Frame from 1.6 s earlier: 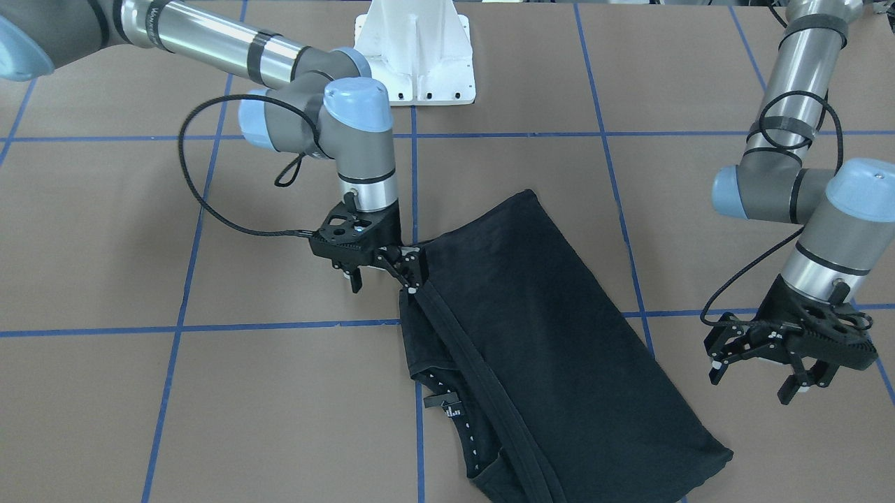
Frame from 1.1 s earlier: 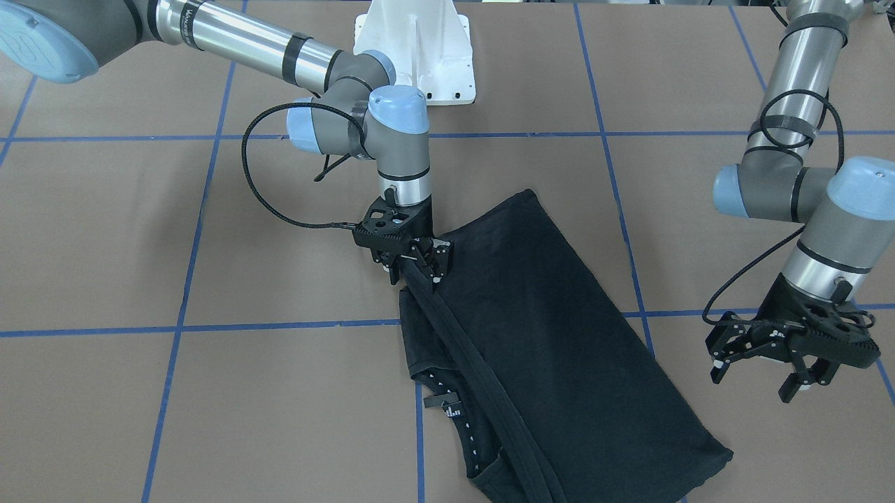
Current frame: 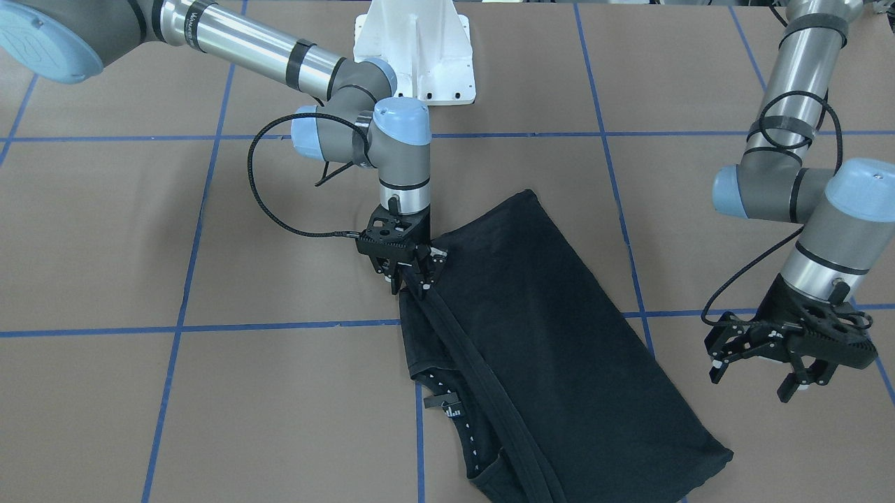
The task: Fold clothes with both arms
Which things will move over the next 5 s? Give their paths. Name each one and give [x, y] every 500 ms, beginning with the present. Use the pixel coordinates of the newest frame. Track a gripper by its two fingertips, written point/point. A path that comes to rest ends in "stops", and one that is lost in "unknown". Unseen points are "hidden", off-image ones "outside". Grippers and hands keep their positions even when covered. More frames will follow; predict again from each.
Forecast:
black garment: [545, 366] [528, 355] [511, 345] [499, 333] [492, 320] [484, 307] stops
robot's right gripper: [423, 298]/[395, 292] [414, 296]/[412, 295] [401, 277]/[399, 277] [393, 202]/[392, 201] [397, 183]/[396, 183] [400, 180]/[392, 180] [411, 189]/[369, 187] [447, 237]/[398, 229] [433, 265]/[386, 255] [426, 269]/[380, 259] [411, 269]/[366, 259]

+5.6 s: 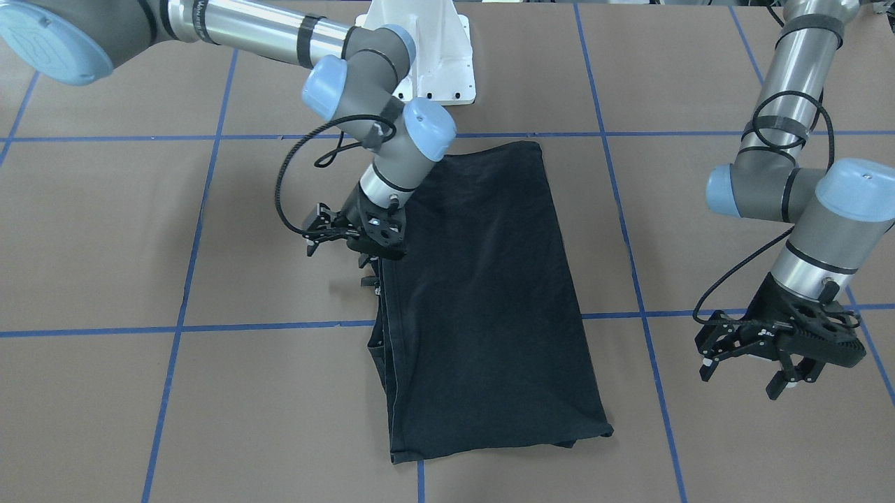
robot's left gripper: [766, 395]/[705, 378] [766, 395]/[704, 378] [733, 369]/[675, 354] [655, 262]/[608, 246] [597, 194]/[552, 185] [579, 180]/[535, 177] [563, 168]/[521, 163] [561, 163]/[519, 159] [555, 163]/[514, 159] [540, 165]/[517, 162] [539, 166]/[530, 165]
robot's right gripper: [360, 265]/[313, 254] [364, 248]/[314, 239] [380, 192]/[322, 188] [363, 183]/[307, 185] [354, 187]/[298, 189] stops

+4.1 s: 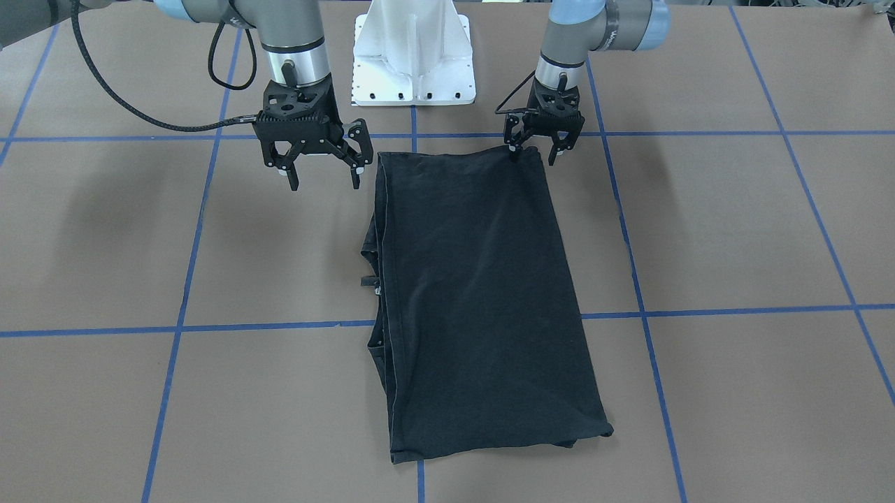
robot's left gripper: [552, 163]/[513, 159] [540, 165]/[518, 163] [539, 166]/[530, 165] [550, 163]/[519, 160] [546, 161]/[516, 158] [542, 162]/[518, 160] [530, 160]/[529, 160] stops
robot's right gripper: [355, 187]/[299, 189] [356, 187]/[300, 189] [355, 187]/[299, 189] [355, 187]/[299, 189] [355, 188]/[299, 189] [355, 187]/[299, 189] [355, 190]/[299, 191] [372, 215]/[321, 213] [399, 232]/[356, 227] [399, 232]/[362, 226] [398, 231]/[367, 226]

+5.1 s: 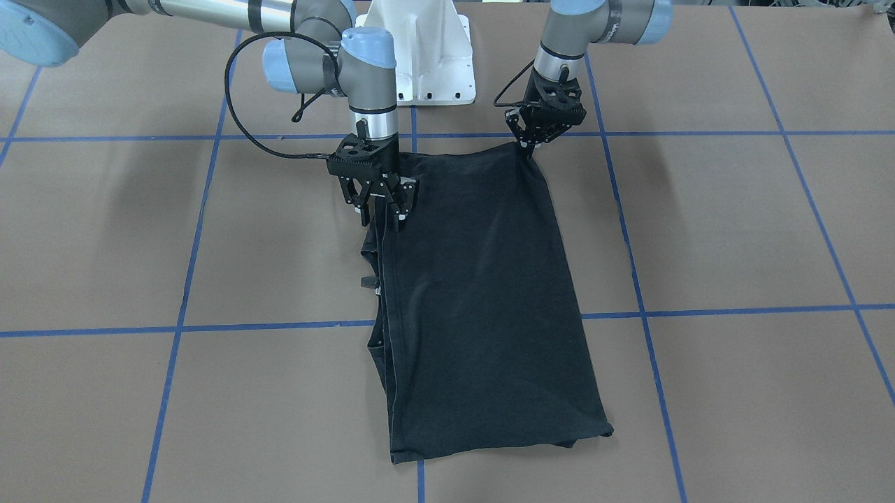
black garment: [480, 306] [480, 306] [480, 306] [479, 305] [477, 303] [475, 301] [457, 267] [436, 226] [433, 236] [431, 254] [429, 271]
robot's left gripper: [526, 157]/[525, 157] [526, 157]/[525, 157] [526, 157]/[525, 157] [526, 158]/[525, 158] [525, 157]/[524, 157] [517, 151]/[517, 151] [506, 106]/[505, 106] [509, 76]/[508, 76] [503, 125]/[502, 125] [526, 177]/[525, 177] [531, 233]/[531, 233]
robot's right gripper: [398, 231]/[367, 226] [396, 231]/[367, 226] [393, 230]/[372, 227] [388, 227]/[382, 226] [389, 224]/[384, 224] [384, 219]/[382, 218] [367, 162]/[365, 162] [364, 131]/[361, 131] [357, 169]/[355, 169] [345, 203]/[343, 203] [353, 230]/[351, 230]

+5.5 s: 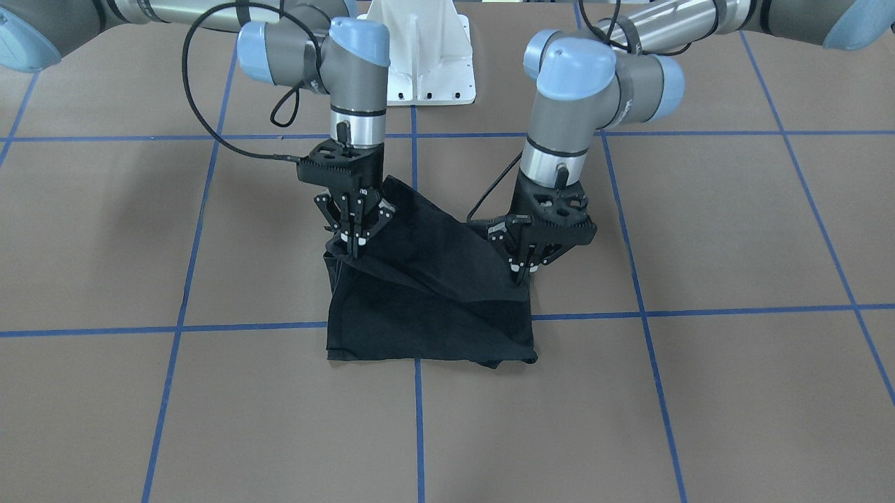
black garment: [425, 285] [427, 293] [429, 300] [431, 306] stops
robot's left gripper: [518, 287]/[518, 287] [514, 325]/[513, 325] [528, 347]/[526, 347] [555, 347]/[522, 345] [631, 312]/[573, 297] [641, 307]/[583, 292] stops
robot's right gripper: [357, 264]/[354, 264] [354, 295]/[352, 295] [346, 306]/[343, 305] [377, 304]/[336, 295] [424, 265]/[370, 258] [438, 242]/[390, 239] [420, 240]/[379, 239] [406, 240]/[386, 240] [395, 240]/[394, 240] [382, 270]/[380, 269] [346, 342]/[345, 342]

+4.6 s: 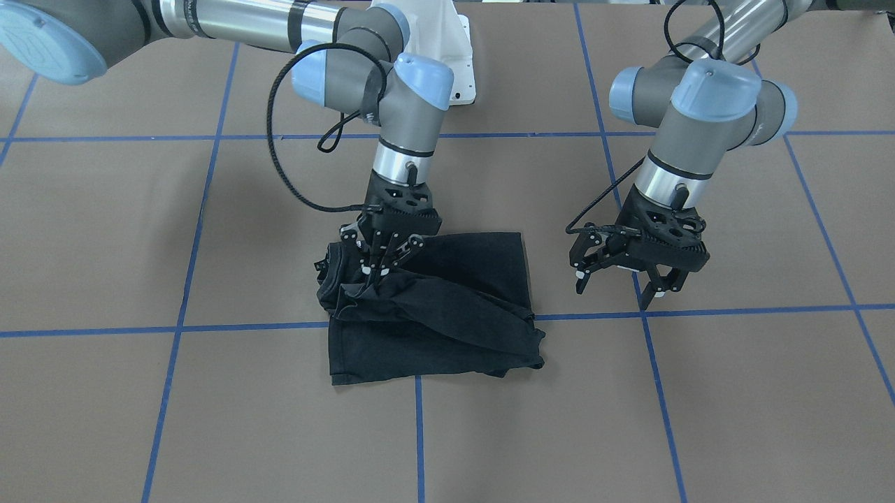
robot's right gripper: [371, 287]/[369, 287] [344, 366]/[343, 366] [380, 390]/[347, 388] [422, 343]/[363, 339] [432, 288]/[383, 284] [433, 272]/[393, 271] [415, 271]/[383, 276] [411, 271]/[383, 277] [388, 289]/[387, 289] [361, 339]/[360, 339] [365, 371]/[363, 371]

